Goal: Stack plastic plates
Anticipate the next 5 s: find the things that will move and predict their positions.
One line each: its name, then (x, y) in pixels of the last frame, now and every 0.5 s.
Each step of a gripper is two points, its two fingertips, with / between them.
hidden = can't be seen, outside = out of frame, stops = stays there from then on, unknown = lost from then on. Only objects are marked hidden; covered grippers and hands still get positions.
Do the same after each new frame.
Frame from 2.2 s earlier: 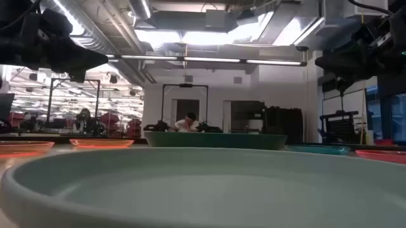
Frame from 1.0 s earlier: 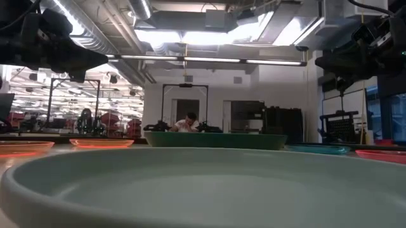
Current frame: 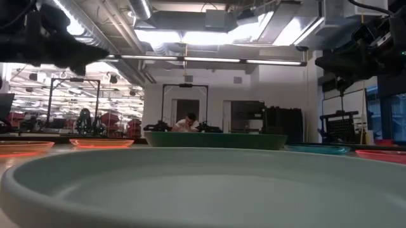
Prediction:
robot's left gripper: (109, 50)/(109, 50) (107, 22)/(107, 22) (125, 24)/(124, 24) (169, 5)/(169, 5) outside outside outside outside (403, 57)/(403, 57) (392, 77)/(405, 69) outside
robot's right gripper: (321, 63)/(321, 63) (321, 63)/(321, 64) (321, 62)/(321, 62) (322, 52)/(322, 52) (322, 49)/(322, 49) (326, 46)/(326, 46) (349, 25)/(348, 25) outside outside outside outside

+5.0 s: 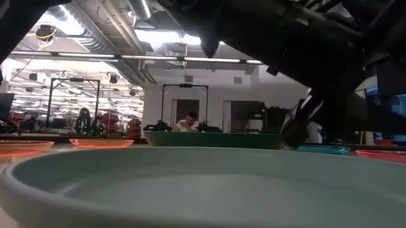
light green plate: hidden hidden (403, 149) (400, 150) (398, 151) (398, 151) (395, 155) (396, 148) (373, 87) (331, 45) (286, 67)
dark green plate: (216, 146) (216, 146) (216, 146) (216, 146) (220, 146) (223, 146) stops
grey-green plate: (219, 191) (219, 191) (219, 191) (219, 191) (219, 191) (219, 191) (181, 190) (155, 189) stops
robot's left gripper: outside outside (404, 133)/outside (382, 102)/outside (363, 142)/(397, 129) (365, 150)/(394, 139) (381, 147)/(383, 146) (389, 131)/(390, 130) (350, 77)/(350, 77) (256, 45)/(257, 45) (231, 54)/(231, 54)
robot's right gripper: outside (350, 4)/(349, 5) (350, 6)/(349, 6) (350, 7)/(349, 8) (350, 7)/(350, 7) (350, 6)/(349, 6) (350, 5)/(349, 5) (348, 0)/(348, 0) outside outside outside

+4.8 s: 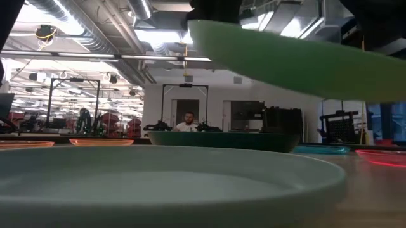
light green plate: (303, 63) (260, 73) (232, 81) (227, 101) (222, 120) (221, 133) stops
robot's left gripper: (240, 49)/(240, 49) (220, 50)/(221, 50) (202, 64)/(202, 64) (193, 96)/(193, 96) (192, 108)/(192, 108) (189, 105)/(193, 102) (196, 50)/(197, 41) (186, 4)/outside outside outside outside
robot's right gripper: outside outside outside (334, 16)/(334, 16) (327, 22)/(326, 22) (326, 33)/(326, 33) (337, 15)/(337, 15) (350, 1)/(349, 1) outside (333, 19)/(324, 27) (325, 19)/(312, 34)

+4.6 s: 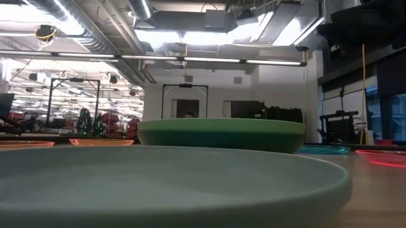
opaque pink plate: hidden hidden hidden hidden hidden hidden (83, 18) (167, 44) (225, 89) (217, 116) (216, 116)
robot's left gripper: outside outside outside outside outside outside (42, 48)/(42, 47) (133, 68)/(134, 67) (177, 90)/(178, 89) (176, 115)/(178, 115) (178, 114)/(179, 114)
robot's right gripper: (335, 17)/(322, 28) (325, 20)/(312, 35) (329, 20)/(314, 35) (331, 18)/(315, 33) (330, 19)/(315, 36) (328, 20)/(314, 38) stops

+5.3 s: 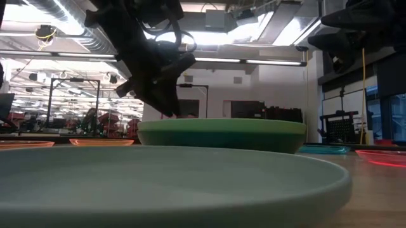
grey-green plate: (159, 190) (159, 190) (159, 190) (159, 190) (159, 190) (159, 190) (137, 192) (125, 193) (169, 67) (222, 71) (241, 103)
robot's left gripper: (173, 116)/(179, 115) (183, 89)/(191, 84) (201, 63)/(208, 51) (152, 66)/(160, 45) (88, 150)/(94, 143) (90, 161)/(94, 156) (97, 163)/(98, 162) (97, 172)/(97, 172) (144, 101)/(145, 100) (203, 83)/(203, 83) (205, 94)/(207, 93)

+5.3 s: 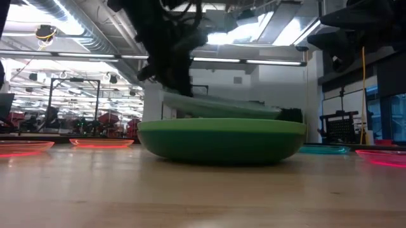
grey-green plate: (221, 110) (204, 117) hidden hidden hidden hidden hidden hidden hidden hidden hidden
translucent orange plate: (16, 149) (16, 149) (16, 149) (16, 149) (16, 149) (16, 149) (16, 148) (34, 139) (75, 119) (125, 97) (189, 73)
robot's left gripper: (190, 101)/(191, 100) (184, 107)/(186, 107) (174, 105)/(180, 103) (122, 96)/(128, 93) (42, 107)/(44, 109) (9, 129)/(9, 134) outside outside (59, 118)/(59, 118) (135, 68)/(135, 68) (191, 46)/(191, 45)
robot's right gripper: (324, 20)/(313, 39) (324, 20)/(313, 38) (325, 21)/(313, 40) (323, 23)/(312, 40) (323, 24)/(312, 41) (319, 27)/(310, 43) stops

